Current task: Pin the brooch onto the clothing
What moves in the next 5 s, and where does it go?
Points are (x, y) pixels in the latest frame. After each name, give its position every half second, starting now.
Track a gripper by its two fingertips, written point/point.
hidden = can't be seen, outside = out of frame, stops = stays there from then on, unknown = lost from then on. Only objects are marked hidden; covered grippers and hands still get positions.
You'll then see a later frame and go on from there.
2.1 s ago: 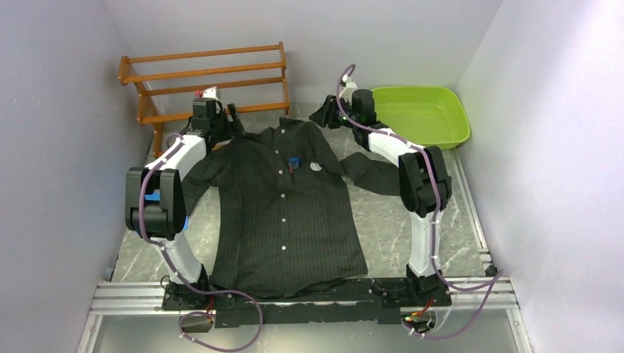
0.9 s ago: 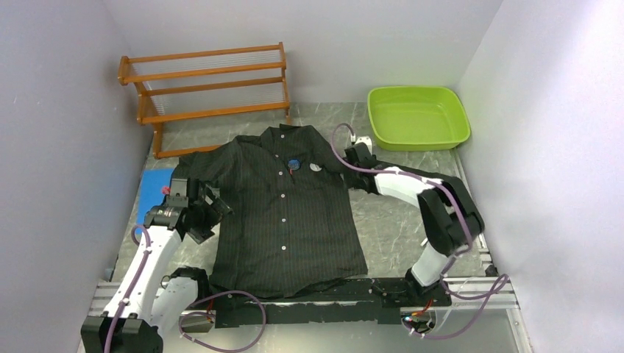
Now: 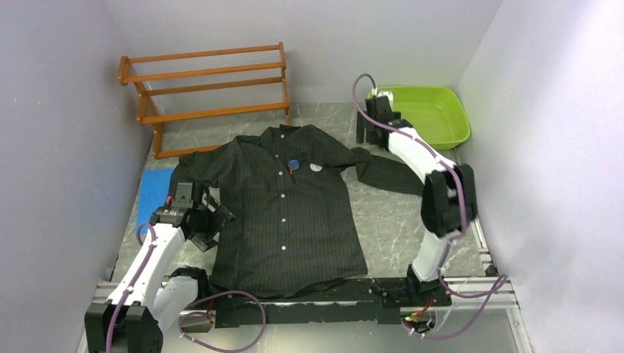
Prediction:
round white and pink brooch: (316, 167) (316, 167) (316, 168) (322, 172) (328, 183) (329, 185) (329, 185) (329, 185) (329, 185) (325, 184) (321, 182)
robot's left gripper: (217, 242)/(234, 222) (211, 251)/(225, 233) (223, 251)/(225, 248) (230, 248)/(230, 248) (230, 255)/(230, 255) (220, 250)/(240, 231) (225, 189)/(243, 175) (199, 185)/(212, 167) (204, 185)/(213, 171) (203, 171)/(203, 171) (179, 168)/(191, 150)
robot's right gripper: (364, 138)/(388, 139) (352, 218)/(367, 221) (343, 235)/(344, 236) (356, 243)/(356, 243) (367, 254)/(367, 254) (352, 233)/(373, 238) (380, 185)/(396, 196) (395, 173)/(406, 186) (418, 183)/(418, 184) (443, 157)/(446, 163) (392, 131)/(413, 141)

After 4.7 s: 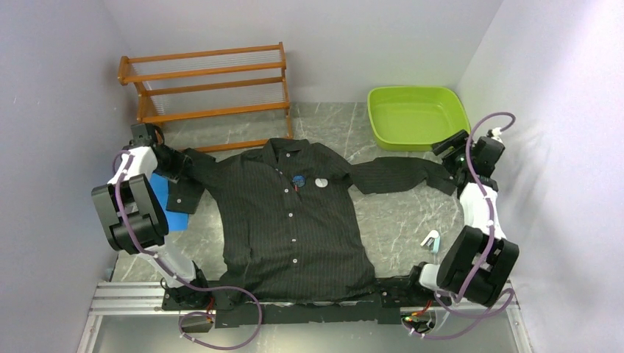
round white and pink brooch: (321, 182) (321, 182) (321, 182) (321, 182) (321, 182) (318, 172) stops
robot's left gripper: (187, 177)/(193, 167) (199, 150)/(216, 137) (249, 158)/(265, 154) (259, 177)/(276, 175) (254, 171)/(273, 168) (253, 172)/(271, 170) (249, 175)/(269, 173) (233, 191)/(255, 183) (214, 217)/(233, 202) (191, 185)/(204, 166) (187, 171)/(188, 169)
robot's right gripper: (432, 145)/(446, 161) (351, 133)/(370, 135) (310, 136)/(324, 135) (302, 142)/(310, 141) (302, 146)/(302, 146) (294, 119)/(295, 119) (294, 125)/(308, 121) (324, 137)/(344, 135) (346, 214)/(365, 217) (349, 231)/(366, 237) (349, 231)/(366, 237)

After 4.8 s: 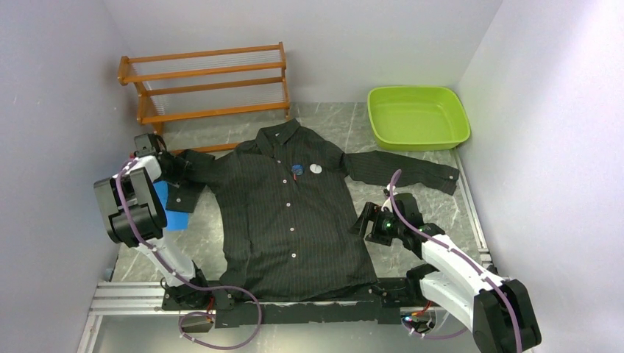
robot's left gripper: (188, 179)/(193, 169) (182, 163)/(182, 163) (162, 185)/(176, 162) (175, 214)/(182, 196) (179, 200)/(179, 200) (140, 178)/(140, 178) (106, 201)/(115, 189) (153, 180)/(176, 161) (247, 158)/(266, 155) (262, 149)/(269, 148) (267, 139)/(267, 139)
robot's right gripper: (349, 231)/(366, 237) (349, 231)/(366, 237) (348, 232)/(365, 237) (348, 232)/(365, 238) (348, 232)/(365, 238) (348, 232)/(365, 238) (348, 233)/(365, 238) (351, 232)/(367, 239) (355, 234)/(365, 240) (360, 236)/(363, 238) (368, 240)/(371, 242)

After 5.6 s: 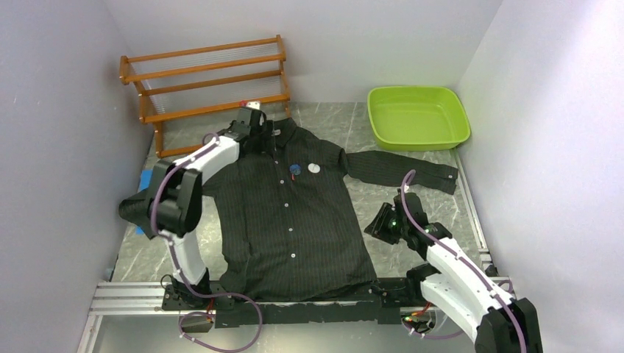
round white and pink brooch: (313, 168) (313, 168) (313, 168) (313, 168) (313, 168) (313, 168) hidden (319, 160) stops
robot's left gripper: (248, 149)/(271, 147) (212, 176)/(237, 167) (209, 199)/(228, 184) (186, 189)/(209, 176) (192, 187)/(215, 174) (196, 198)/(218, 186) (197, 198)/(219, 186) (197, 198)/(220, 186) (201, 197)/(224, 187) (236, 188)/(259, 184) (238, 204)/(261, 196)
robot's right gripper: (366, 230)/(373, 233) (355, 219)/(374, 226) (364, 200)/(386, 211) (388, 178)/(412, 187) (341, 164)/(365, 162) (305, 165)/(305, 165) (312, 170)/(312, 169) (323, 144)/(324, 144) (326, 145)/(326, 145) (326, 141)/(328, 140) (325, 152)/(342, 149)

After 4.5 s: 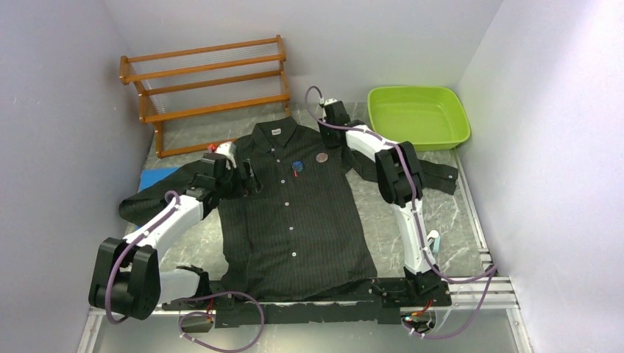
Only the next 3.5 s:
robot's left gripper: (237, 190)/(260, 185) (237, 205)/(260, 197) (226, 218)/(245, 202) (213, 210)/(232, 193) (180, 202)/(203, 186) (185, 198)/(211, 190) (198, 180)/(224, 179) (197, 175)/(222, 174)
robot's right gripper: (324, 143)/(330, 142) (325, 154)/(343, 151) (334, 201)/(350, 200) (356, 189)/(379, 192) (388, 182)/(414, 188) (397, 185)/(424, 190) (399, 183)/(427, 188) (403, 169)/(430, 177)

